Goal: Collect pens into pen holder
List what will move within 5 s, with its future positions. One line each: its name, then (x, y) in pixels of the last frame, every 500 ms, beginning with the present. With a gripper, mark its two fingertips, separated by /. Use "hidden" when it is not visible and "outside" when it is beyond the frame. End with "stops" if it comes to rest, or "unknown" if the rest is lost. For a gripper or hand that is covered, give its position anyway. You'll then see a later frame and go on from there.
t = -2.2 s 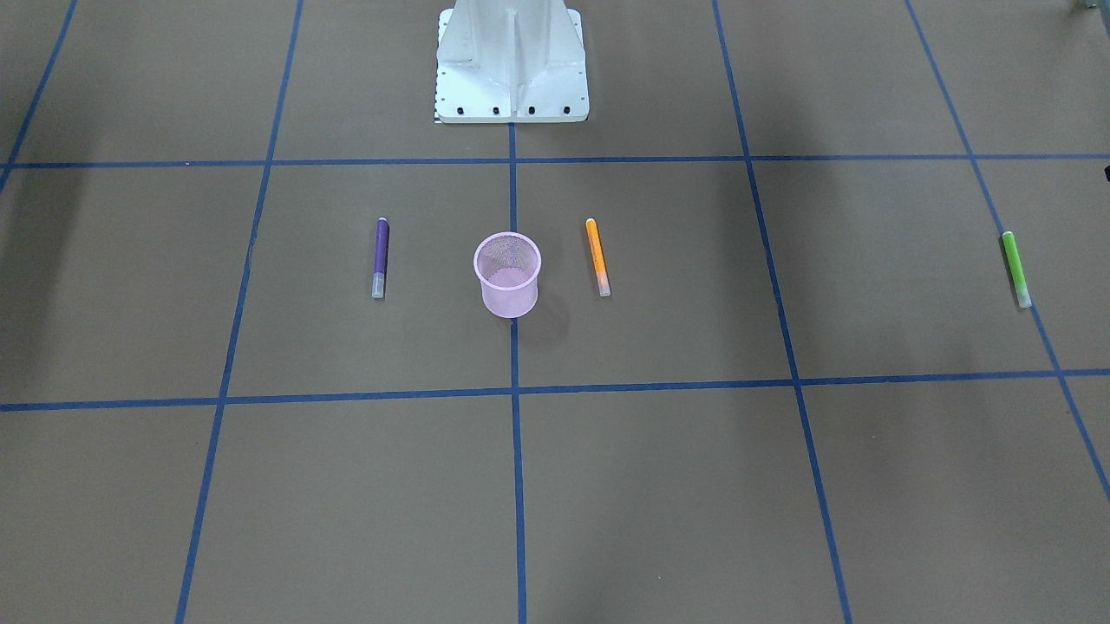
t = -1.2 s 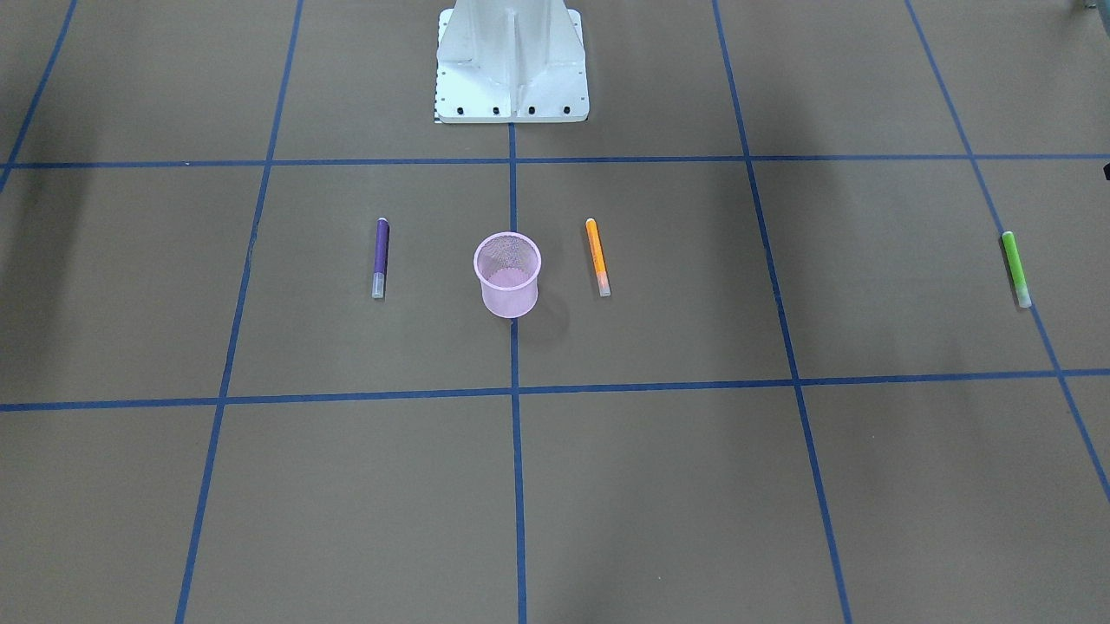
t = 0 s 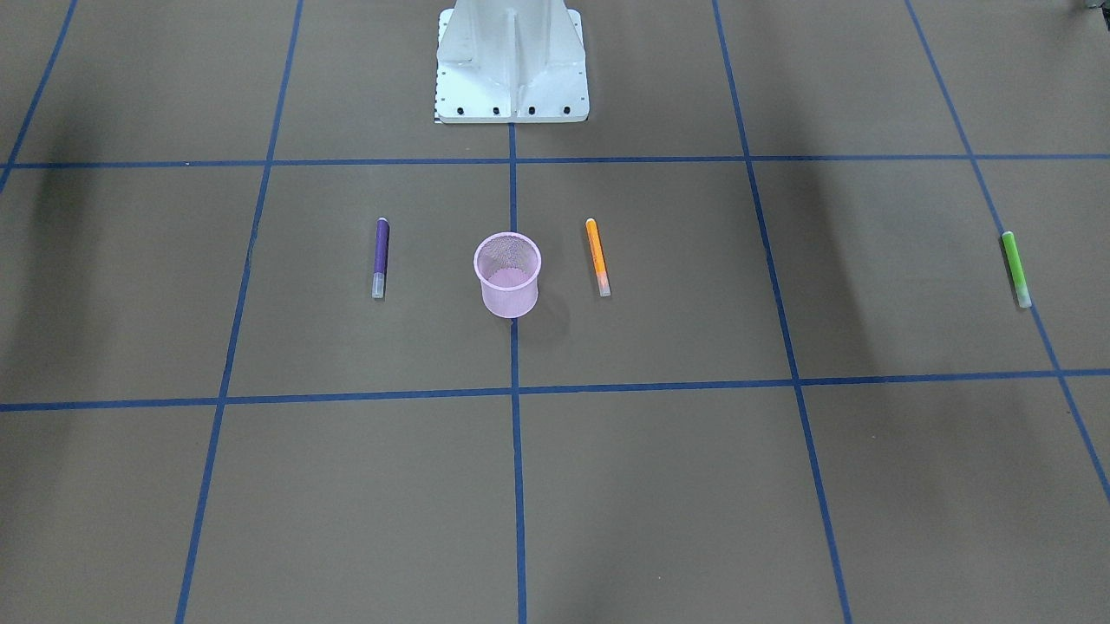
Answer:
green pen: (1016, 269) (1016, 269) (1016, 269) (1015, 269) (1013, 270) (988, 276) (913, 295) (816, 294) (683, 260) (550, 227) (526, 242)
robot's left gripper: outside outside/(1073, 275) (1075, 294)/(1020, 285) (1040, 298)/(1004, 291) (1024, 297)/(1013, 294) (997, 307)/(987, 303) (918, 332)/(907, 324) (740, 317)/(729, 307) (579, 258)/(570, 246) (525, 246)/(516, 236) (507, 250)/(498, 240)

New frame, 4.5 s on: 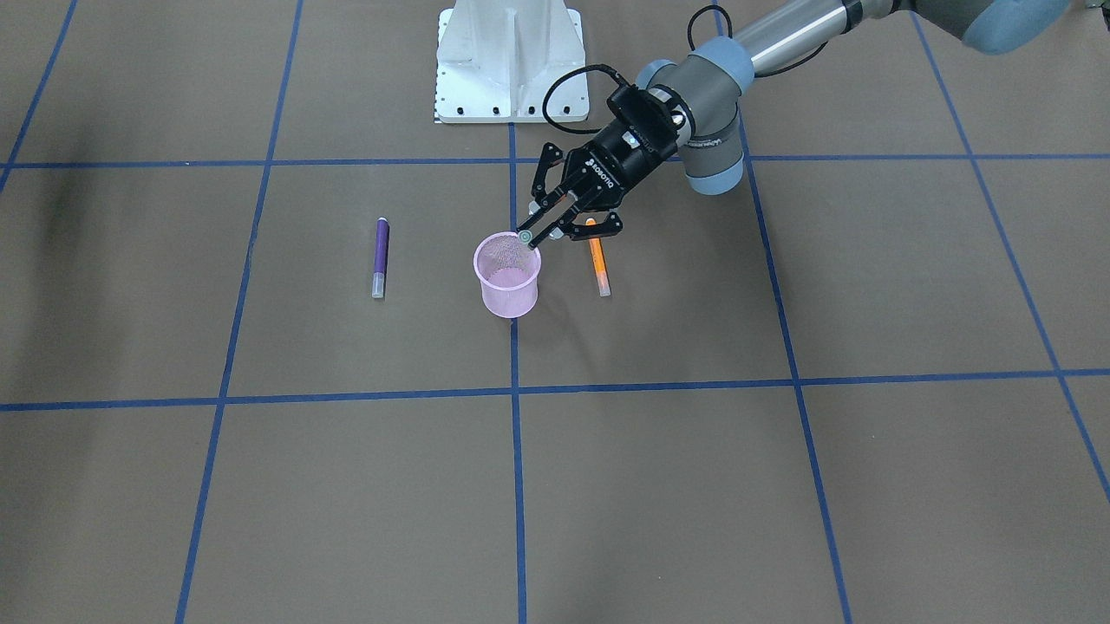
green pen: (538, 224) (524, 244) (511, 264) (505, 274) stops
robot's left gripper: (522, 247)/(513, 237) (507, 250)/(497, 239) (533, 257)/(488, 207) (674, 306)/(622, 264) (905, 328)/(844, 287) outside/(1085, 260) outside outside stops

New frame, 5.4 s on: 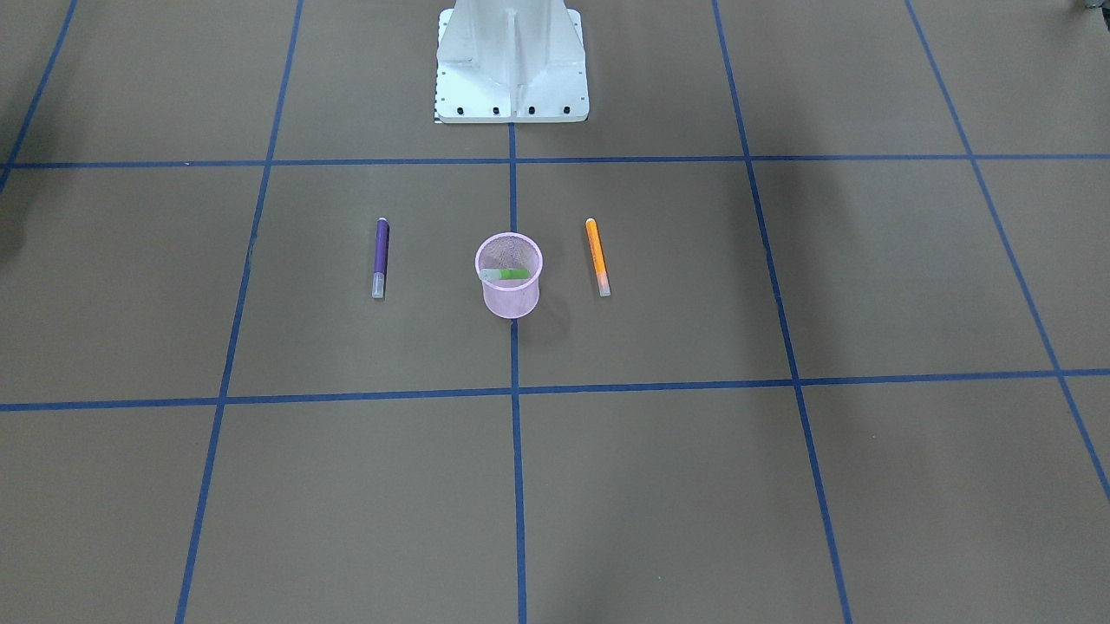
yellow pen: hidden hidden hidden (9, 312) (179, 289) (355, 265) (495, 247) (498, 252) (500, 259) (502, 268) (503, 276)
robot's left gripper: outside outside outside outside outside outside/(1103, 201) outside/(1093, 203) outside/(1092, 203) outside/(1092, 203) outside/(1081, 206) (1056, 265)/(992, 233)
robot's right gripper: outside outside outside (12, 334)/outside (243, 314)/(230, 322) (457, 274)/(445, 283) (520, 242)/(508, 249) (506, 253)/(494, 258) (528, 256)/(499, 267) (552, 230)/(487, 257) (504, 264)/(432, 290)

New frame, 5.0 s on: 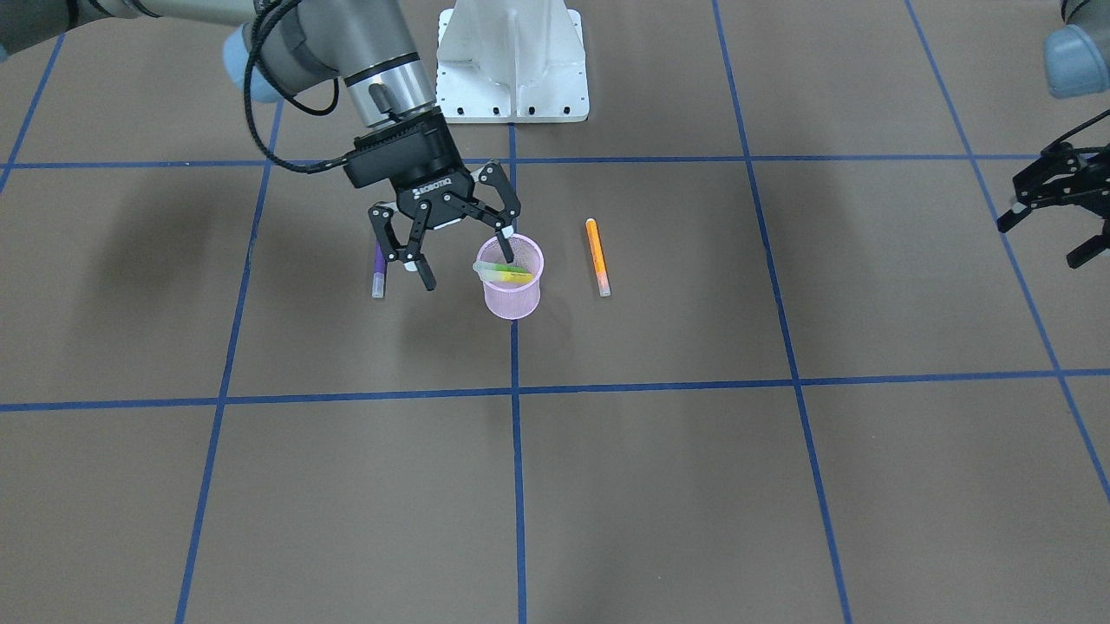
orange pen: (597, 257) (597, 257) (597, 257) (597, 257) (597, 257) (597, 257) (598, 258) (600, 260) (601, 261) (572, 252) (532, 239)
robot's left gripper: (1067, 263)/(1002, 230) (911, 285)/(851, 266) (790, 290)/(730, 280) (681, 288)/(623, 285) (643, 290)/(590, 290) (624, 285)/(589, 285) (613, 284)/(594, 284) (609, 282)/(595, 281) (604, 278)/(593, 278) (563, 268)/(551, 264) (510, 249)/(497, 242)
robot's right gripper: (512, 260)/(440, 287) (365, 294)/(288, 324) (212, 303)/(129, 334) (120, 301)/(34, 333) (107, 299)/(20, 331) stops

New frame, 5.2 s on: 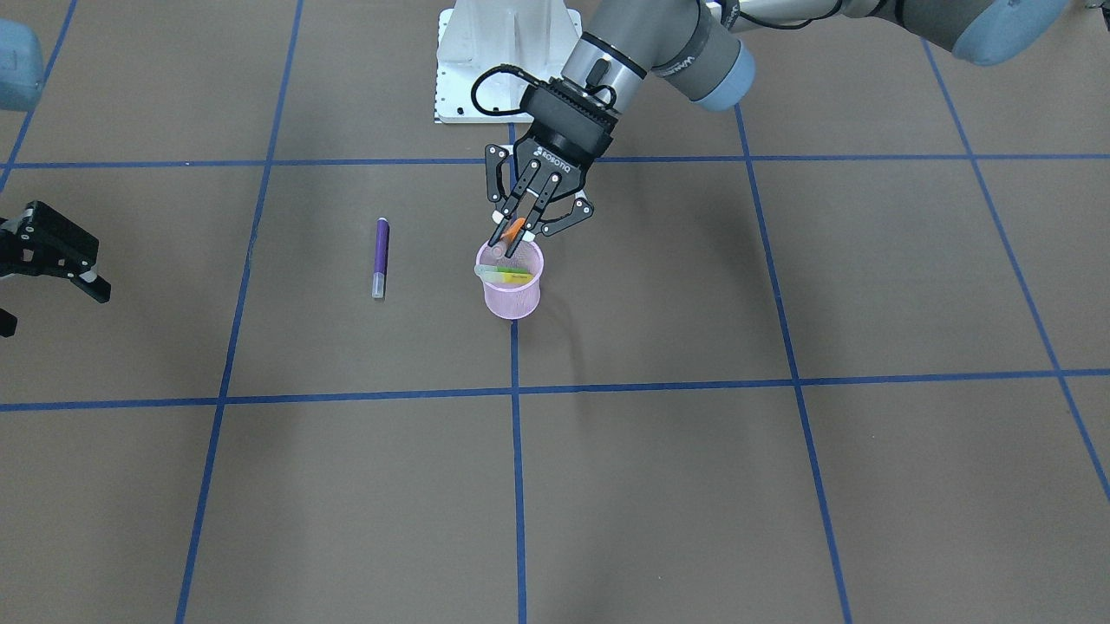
orange pen: (513, 232) (515, 247) (517, 262) (519, 274) stops
robot's left gripper: (506, 255)/(494, 247) (507, 288)/(495, 281) (513, 290)/(480, 269) (565, 290)/(504, 254) (710, 292)/(645, 269) (842, 271)/(773, 250) (862, 268)/(794, 247) stops
robot's right gripper: (107, 298)/(18, 331) (109, 296)/(21, 330) (110, 296)/(22, 330) (138, 295)/(51, 326) (250, 291)/(170, 305) (348, 275)/(277, 282) (396, 263)/(338, 263) (402, 261)/(359, 260) (393, 265)/(364, 264) (389, 269)/(366, 268) (387, 266)/(376, 266)

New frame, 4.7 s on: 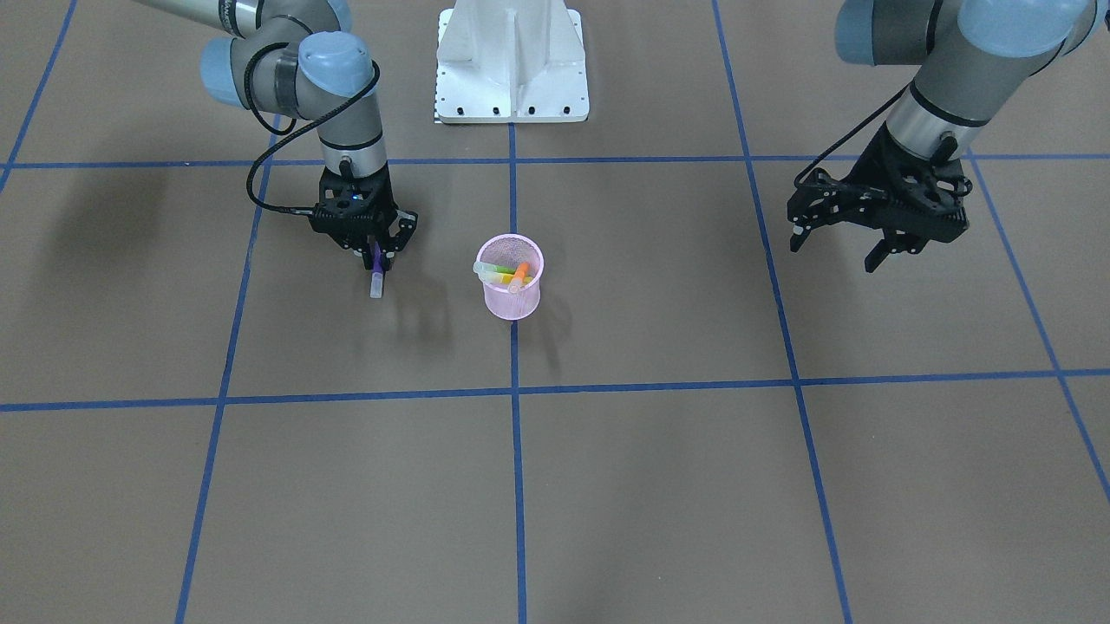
purple pen: (378, 258) (401, 258) (424, 258) (445, 261) (463, 265) (481, 269) (493, 272) (503, 274) (513, 276) stops
robot's left gripper: (863, 268)/(795, 249) (861, 267)/(793, 249) (858, 266)/(790, 248) (857, 266)/(789, 248) (855, 267)/(787, 249) (853, 269)/(785, 251) (853, 270)/(785, 251) (856, 266)/(788, 248) (900, 259)/(830, 243) (1065, 228)/(985, 211) outside
robot's right gripper: (386, 268)/(371, 268) (391, 264)/(380, 264) (423, 267)/(411, 267) (459, 265)/(447, 265) (482, 269)/(470, 269) (491, 276)/(479, 276) (500, 272)/(468, 271) (502, 265)/(435, 262) (395, 306)/(319, 307) (180, 325)/(90, 341) outside

